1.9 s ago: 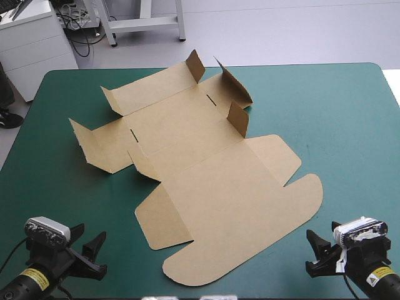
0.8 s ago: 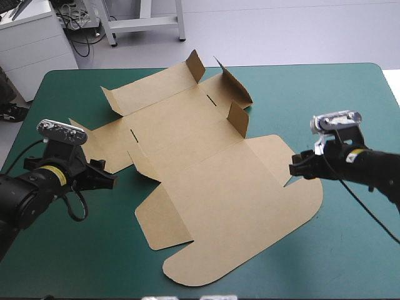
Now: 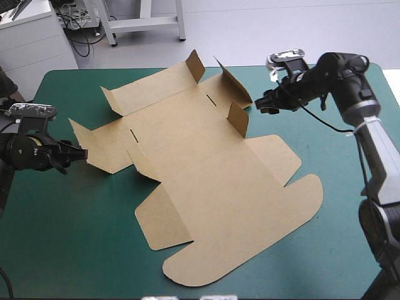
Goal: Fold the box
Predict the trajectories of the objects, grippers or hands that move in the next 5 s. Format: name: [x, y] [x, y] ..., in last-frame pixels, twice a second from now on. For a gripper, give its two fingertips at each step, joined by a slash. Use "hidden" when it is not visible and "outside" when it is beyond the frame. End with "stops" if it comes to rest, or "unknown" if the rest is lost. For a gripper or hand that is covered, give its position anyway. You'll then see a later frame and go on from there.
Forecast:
brown cardboard box: [202, 167] [202, 167] [202, 167] [202, 167] [210, 162] [218, 167] [222, 177] [224, 186] stops
left gripper: [64, 142]/[71, 146] [64, 150]/[69, 154] [66, 151]/[70, 154] [66, 151]/[71, 154] [66, 152]/[70, 155] [65, 154]/[70, 156] [65, 154]/[69, 157] [65, 154]/[70, 157] [64, 155]/[69, 157] [65, 156]/[70, 159] [73, 163]/[77, 166]
right gripper: [262, 111]/[267, 94] [239, 111]/[248, 104] [234, 122]/[244, 114] [238, 124]/[241, 121] [244, 118]/[247, 116] [236, 112]/[238, 109] [228, 118]/[228, 115] [221, 126]/[222, 120] [225, 112]/[228, 101] [248, 85]/[251, 69] [287, 105]/[280, 80]

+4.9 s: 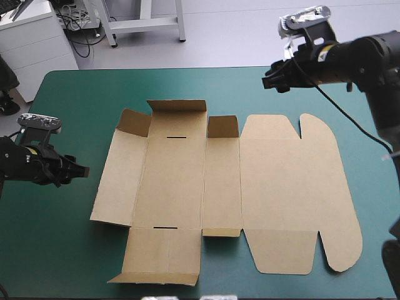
brown cardboard box: [225, 188] [225, 188] [225, 188] [225, 188] [225, 191] [224, 195] [224, 197] [219, 185] [206, 191] [202, 199] [206, 205]
left gripper: [71, 157]/[76, 160] [79, 181]/[82, 185] [88, 183]/[90, 188] [98, 184]/[98, 189] [107, 184]/[107, 188] [116, 183]/[117, 187] [126, 179]/[127, 182] [146, 114]/[148, 117] [176, 92]/[178, 95] [188, 107]/[189, 110] [190, 119]/[191, 122]
right gripper: [279, 91]/[274, 65] [314, 156]/[302, 133] [315, 175]/[307, 152] [316, 193]/[312, 170] [316, 193]/[313, 170] [316, 192]/[313, 170] [317, 192]/[314, 169] [317, 191]/[314, 169] [324, 178]/[324, 160] [349, 155]/[353, 136] [336, 131]/[339, 112]

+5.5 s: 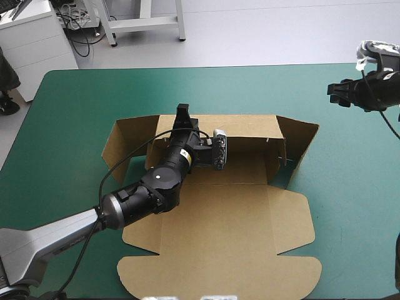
brown cardboard box: [215, 209] [215, 206] [214, 204] [215, 204] [215, 204] [214, 204] [214, 204] [214, 203] [214, 200] stops
left gripper: [193, 123]/[194, 126] [192, 116]/[193, 119] [190, 112]/[192, 115] [191, 114]/[193, 117] [192, 115]/[193, 118] [192, 115]/[193, 118] [192, 115]/[194, 118] [193, 114]/[194, 117] stops
right gripper: [334, 101]/[342, 82] [316, 98]/[322, 82] [308, 98]/[314, 84] [300, 101]/[304, 90] [297, 112]/[300, 105] [293, 127]/[294, 122] [284, 144]/[285, 140] [273, 155]/[272, 152] [263, 152]/[262, 148] [260, 149]/[262, 144] [264, 144]/[266, 141]

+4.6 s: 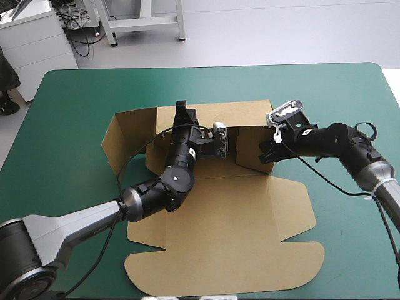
brown cardboard box: [214, 199] [215, 199] [218, 201] [229, 207] [229, 204] [229, 199] [229, 193] [235, 191] [241, 189] [246, 188] [245, 187]
left gripper: [191, 112]/[192, 116] [191, 112]/[193, 115] [205, 115]/[206, 121] [221, 120]/[223, 135] [204, 111]/[213, 133] [139, 122]/[146, 135] [74, 134]/[78, 138] [69, 137]/[73, 140] [75, 138]/[78, 141] [79, 139]/[82, 143] [79, 140]/[82, 143]
right gripper: [260, 148]/[262, 144] [265, 143]/[267, 140] [265, 142]/[267, 139] [265, 142]/[267, 139] [267, 139]/[269, 136] [272, 132]/[274, 129] [276, 124]/[279, 121] [274, 121]/[279, 118] [270, 120]/[279, 116] stops

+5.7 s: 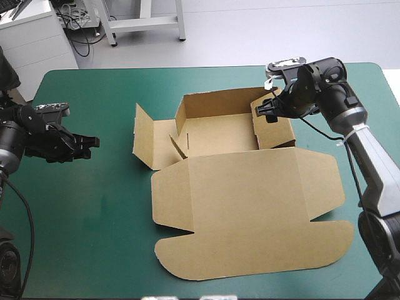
brown cardboard box: [244, 185] [244, 185] [246, 185] [248, 182] [247, 158] [240, 123] [237, 129] [239, 140] [243, 141] [243, 140] [240, 142]
left gripper: [80, 141]/[83, 144] [80, 141]/[83, 144] [80, 141]/[83, 144] [82, 141]/[85, 144] [94, 137]/[97, 140] [127, 116]/[128, 120] [143, 98]/[144, 102] [152, 84]/[153, 88] [168, 67]/[168, 72] [183, 70]/[183, 75] [191, 75]/[190, 80]
right gripper: [268, 121]/[279, 114] [271, 119]/[292, 114] [274, 120]/[290, 118] [283, 118]/[288, 116] [290, 94]/[294, 92] [304, 66]/[307, 62] [294, 70]/[298, 66] [287, 78]/[290, 74] [289, 79]/[293, 75] [291, 79]/[294, 76] [288, 83]/[292, 80]

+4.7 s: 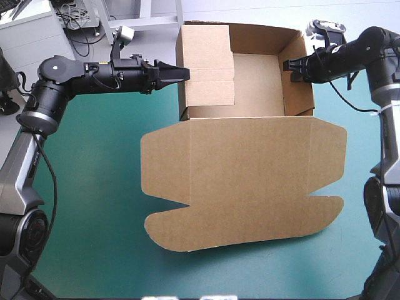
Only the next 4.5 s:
brown cardboard box: [243, 140] [238, 144] [228, 151] [217, 154] [217, 159] [216, 164] [216, 173] [216, 181] [213, 183] [212, 182]
left gripper: [189, 72]/[189, 77] [191, 77]/[191, 83] [183, 88]/[182, 93] [167, 93]/[164, 98] [165, 99]/[161, 101] [163, 106]/[158, 106] [164, 115]/[159, 115] [164, 122]/[160, 122] [167, 124]/[155, 123] [164, 108]/[143, 108]
right gripper: [291, 79]/[295, 76] [285, 85]/[289, 83] [275, 91]/[280, 89] [267, 92]/[271, 91] [264, 98]/[269, 97] [262, 104]/[267, 103] [260, 113]/[265, 112] [258, 121]/[262, 120] [252, 123]/[265, 120] [250, 110]/[272, 108]

